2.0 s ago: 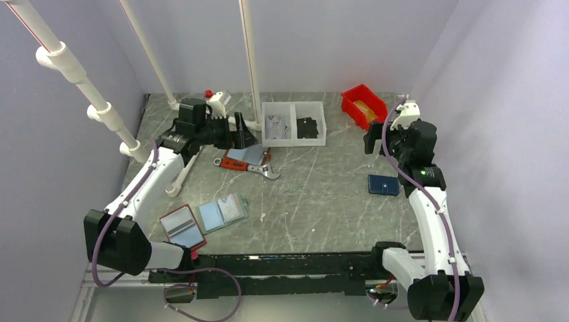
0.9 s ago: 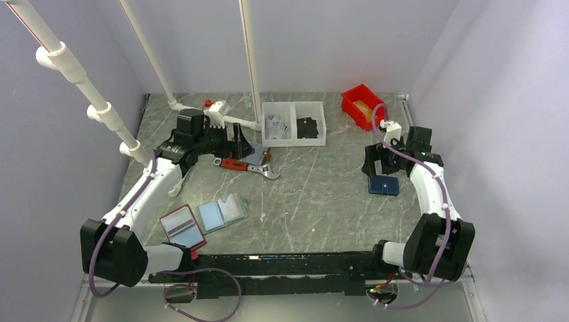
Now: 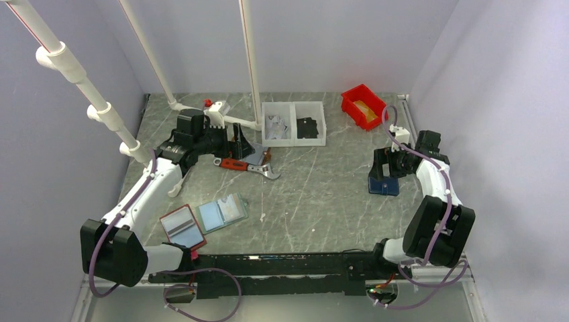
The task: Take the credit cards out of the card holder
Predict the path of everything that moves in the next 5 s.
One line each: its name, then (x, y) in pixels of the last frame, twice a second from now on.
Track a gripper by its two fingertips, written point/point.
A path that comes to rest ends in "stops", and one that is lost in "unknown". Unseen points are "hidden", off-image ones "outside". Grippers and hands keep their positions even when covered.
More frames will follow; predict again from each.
dark blue card holder: (383, 185) (383, 185) (383, 185) (381, 184) (377, 182) (373, 181) (330, 188) (310, 203) stops
robot's left gripper: (235, 148)/(254, 150) (235, 148)/(254, 150) (235, 148)/(254, 151) (235, 148)/(255, 151) (235, 149)/(255, 151) (236, 149)/(255, 151) (239, 150)/(257, 153) (246, 153)/(261, 156) (266, 170)/(279, 175) (274, 201)/(285, 198) (285, 199)/(294, 195)
robot's right gripper: (370, 174)/(391, 170) (371, 179)/(392, 175) (364, 192)/(382, 179) (368, 189)/(382, 178) (373, 185)/(376, 183) (362, 182)/(363, 182) (322, 194)/(322, 194) (312, 220)/(312, 213) (318, 204)/(321, 195) (313, 203)/(316, 193) (311, 206)/(315, 195)

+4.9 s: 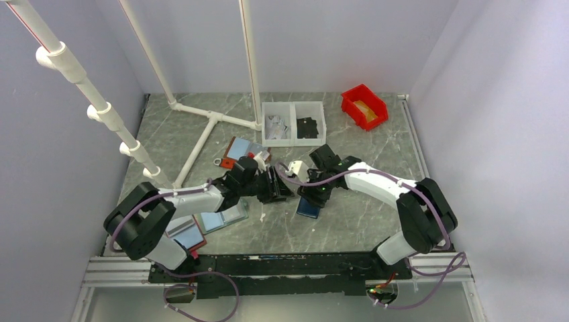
robot's left gripper: (285, 198)/(293, 195) (286, 202)/(294, 199) (289, 203)/(296, 200) (287, 202)/(297, 200) (284, 206)/(299, 212) (292, 202)/(306, 215) (299, 201)/(309, 209) (306, 205)/(306, 205) (298, 207)/(298, 207) (287, 206)/(287, 206) (282, 208)/(282, 208)
robot's right gripper: (311, 205)/(315, 195) (311, 203)/(312, 199) (309, 204)/(310, 202) (310, 200)/(310, 199) (311, 196)/(312, 195) (311, 196)/(311, 195) (312, 194)/(312, 194) (312, 194)/(312, 193) (314, 197)/(314, 197) (317, 198)/(317, 198) (321, 201)/(321, 200)

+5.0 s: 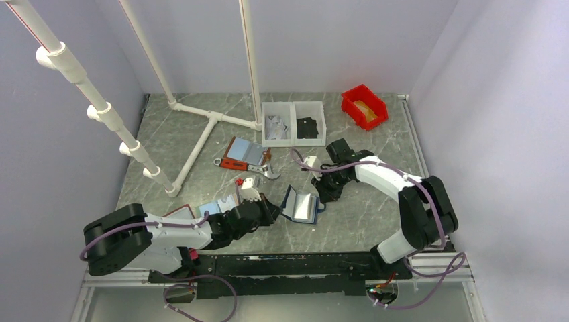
robot's left gripper: (282, 208)/(282, 208) (279, 210)/(279, 210) (279, 214)/(279, 214) (280, 214)/(280, 214) (280, 215)/(280, 214) (278, 215)/(285, 215) (266, 209)/(281, 210) (273, 213)/(284, 217) (295, 208)/(300, 209) (295, 214)/(299, 214) (294, 213)/(298, 212)
robot's right gripper: (322, 202)/(322, 201) (323, 207)/(326, 201) (319, 200)/(322, 192) (321, 199)/(321, 197) (316, 206)/(317, 204) (308, 207)/(308, 205) (297, 206)/(298, 204) (290, 207)/(291, 205) (291, 208)/(291, 206) (297, 205)/(297, 202) (318, 217)/(318, 214)

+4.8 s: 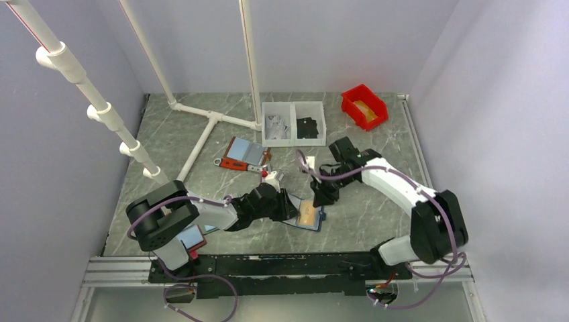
gold credit card: (308, 213) (308, 213) (307, 213) (307, 213) (306, 213) (305, 213) (302, 213) (293, 212) (287, 210) stops
robot's left gripper: (295, 213)/(299, 213) (296, 212)/(301, 210) (294, 212)/(301, 211) (295, 213)/(301, 211) (297, 213)/(303, 211) (298, 213)/(301, 211) (296, 212)/(296, 212) (286, 209)/(286, 209) (280, 206)/(280, 206) stops
robot's right gripper: (314, 206)/(314, 202) (315, 213)/(315, 212) (312, 214)/(312, 213) (313, 214)/(313, 213) (312, 214)/(312, 214) (311, 214)/(311, 214) (310, 214)/(309, 209) (306, 214)/(305, 206) (309, 216)/(307, 207) (313, 218)/(311, 208) (316, 212)/(313, 201)

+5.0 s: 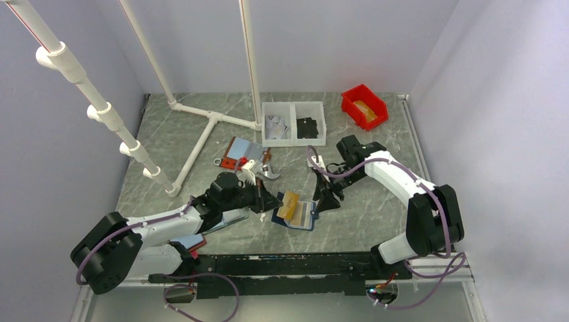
gold credit card: (288, 205) (297, 205) (300, 209) (302, 205) (304, 199) (319, 183) (357, 148) (371, 116) (373, 101) stops
robot's left gripper: (282, 203)/(282, 203) (291, 203)/(291, 203) (296, 205)/(296, 205) (290, 203)/(295, 206) (300, 213)/(307, 219) (288, 211)/(297, 214) (282, 207)/(293, 209) (284, 205)/(295, 206) (275, 185)/(290, 187) (239, 143)/(260, 150) (231, 152)/(252, 162)
robot's right gripper: (316, 211)/(313, 200) (313, 207)/(311, 195) (307, 208)/(306, 202) (307, 206)/(307, 206) (307, 195)/(307, 195) (320, 185)/(320, 185) (361, 148)/(361, 148) (378, 114)/(378, 114) (377, 101)/(377, 101) (373, 96)/(374, 97) (371, 101)/(371, 101)

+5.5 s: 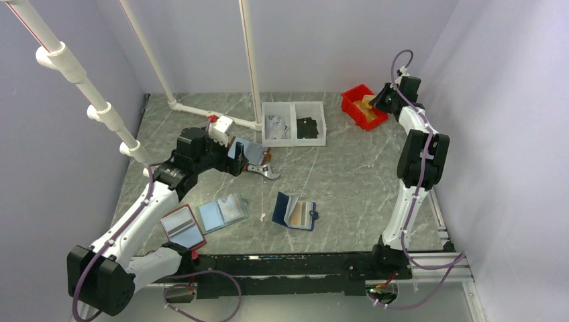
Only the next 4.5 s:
robot's left gripper: (226, 150)/(248, 161) (225, 150)/(247, 161) (224, 149)/(246, 161) (224, 149)/(246, 161) (227, 150)/(248, 162) (231, 153)/(251, 166) (242, 167)/(261, 170) (268, 202)/(294, 207) (274, 210)/(299, 218) (274, 215)/(289, 219)
robot's right gripper: (370, 103)/(371, 103) (370, 104)/(375, 106) (366, 102)/(376, 102) (350, 139)/(364, 127) (345, 165)/(358, 146) (340, 175)/(351, 155) (328, 186)/(335, 163) (324, 190)/(330, 166) stops

